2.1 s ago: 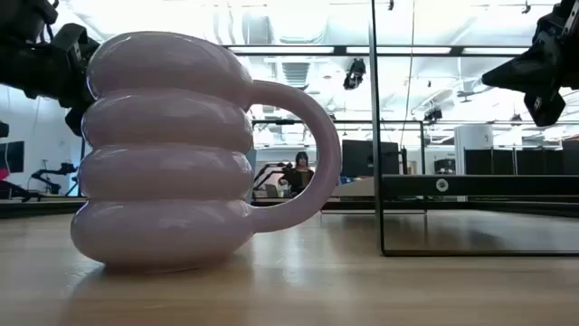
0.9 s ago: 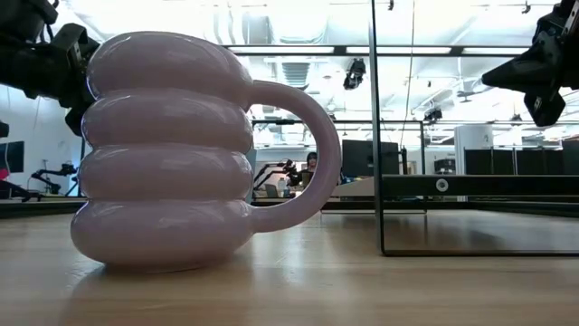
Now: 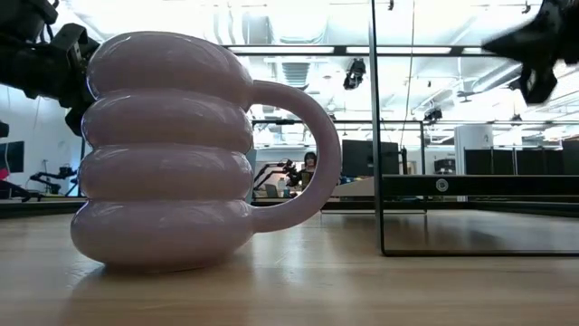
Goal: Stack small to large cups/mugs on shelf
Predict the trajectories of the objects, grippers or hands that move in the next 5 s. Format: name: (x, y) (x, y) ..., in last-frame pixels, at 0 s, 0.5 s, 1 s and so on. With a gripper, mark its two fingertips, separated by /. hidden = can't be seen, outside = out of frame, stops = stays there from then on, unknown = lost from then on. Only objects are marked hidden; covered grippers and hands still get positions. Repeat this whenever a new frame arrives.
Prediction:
light blue cup: (230, 182) (230, 182) (230, 182) (230, 182) (230, 182) (230, 182) (230, 182) (230, 182) (230, 182) (229, 181) (267, 124)
robot's left gripper: (142, 108)/(142, 108) (138, 16)/(138, 16) outside outside (227, 75)/(227, 75) (233, 92)/(233, 92) (244, 117)/(245, 110) (244, 143)/(246, 137) (245, 149)/(248, 143) (243, 159)/(243, 158) (260, 91)/(260, 91)
robot's right gripper: (479, 45)/(479, 45) (468, 5)/(468, 5) outside outside stops

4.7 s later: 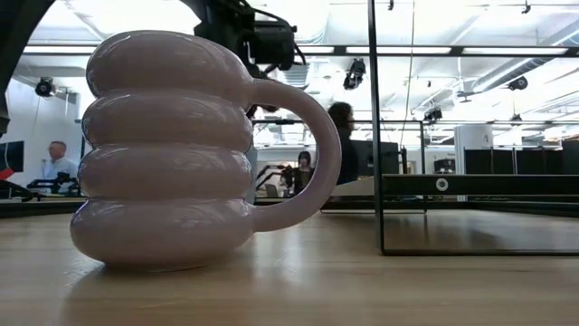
light blue cup: (231, 180) (299, 75) (357, 99) (361, 124) (364, 149) (368, 149) (372, 150) stops
robot's left gripper: (240, 151)/(240, 151) (303, 40)/(303, 40) (359, 70)/(359, 69) (364, 117)/(364, 117) (368, 115)/(368, 115) (373, 124)/(376, 120) (382, 112)/(386, 108) (373, 73)/(377, 67) outside (220, 4)/outside (202, 33)/(200, 14)

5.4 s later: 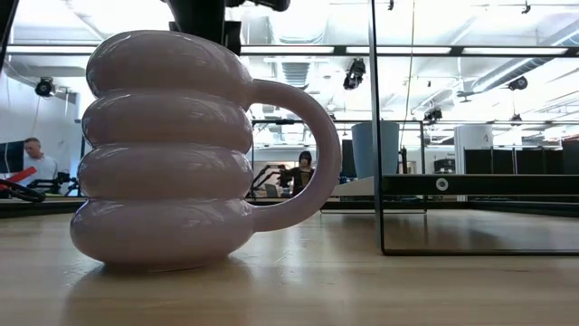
pink ribbed mug: (192, 151) (192, 151) (198, 149) (199, 149) (200, 149) (202, 146) (204, 144) (197, 147) (190, 149) (205, 145) (231, 126)
robot's left gripper: (212, 51)/(210, 36) (219, 69)/(219, 56) (212, 88)/(211, 76) (212, 88)/(211, 76) (210, 29)/(208, 9) (206, 57)/(203, 41) (206, 55)/(204, 39) (204, 38)/(202, 19) (201, 53)/(198, 35) (207, 82)/(205, 69) (204, 89)/(203, 88)

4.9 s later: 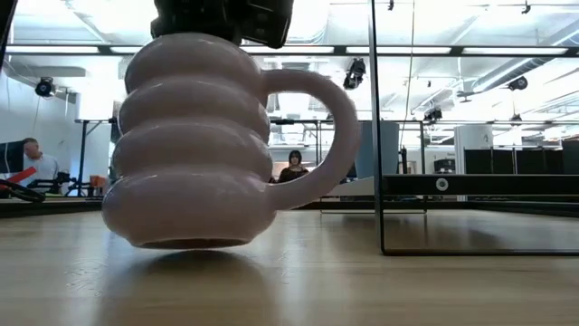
pink ribbed mug: (217, 142) (287, 81) (351, 96) (390, 126) (398, 129) (410, 132) (414, 135) stops
robot's left gripper: (210, 93)/(210, 91) (266, 57)/(267, 56) (334, 63)/(334, 63) (360, 94)/(360, 94) (367, 101)/(367, 100) (378, 98)/(381, 94) (398, 81)/(404, 76) outside outside outside outside

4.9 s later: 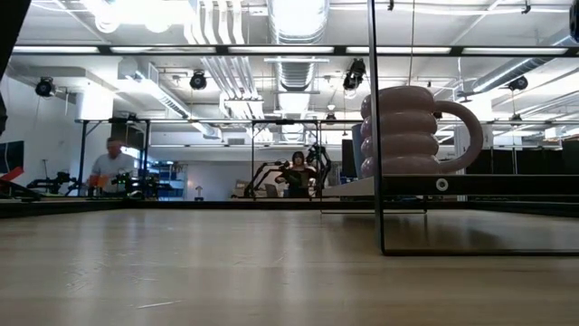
robot's right gripper: outside outside outside outside outside outside outside (498, 60)/(498, 60) (474, 22)/(474, 22) (514, 41)/(514, 42) (520, 53)/(515, 60)

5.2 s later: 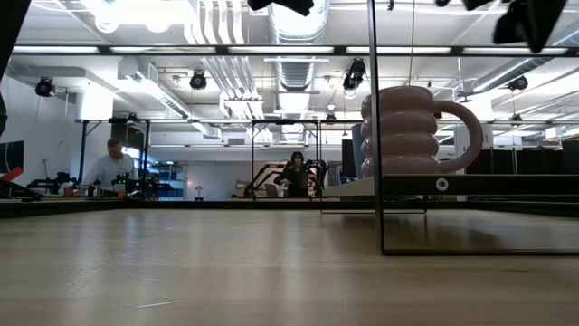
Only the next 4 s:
purple translucent tumbler: hidden hidden hidden hidden hidden hidden (561, 60) (517, 36) (502, 63)
robot's right gripper: (542, 42)/(538, 51) outside outside outside outside outside outside (490, 1)/(490, 1) (465, 31)/(465, 31)

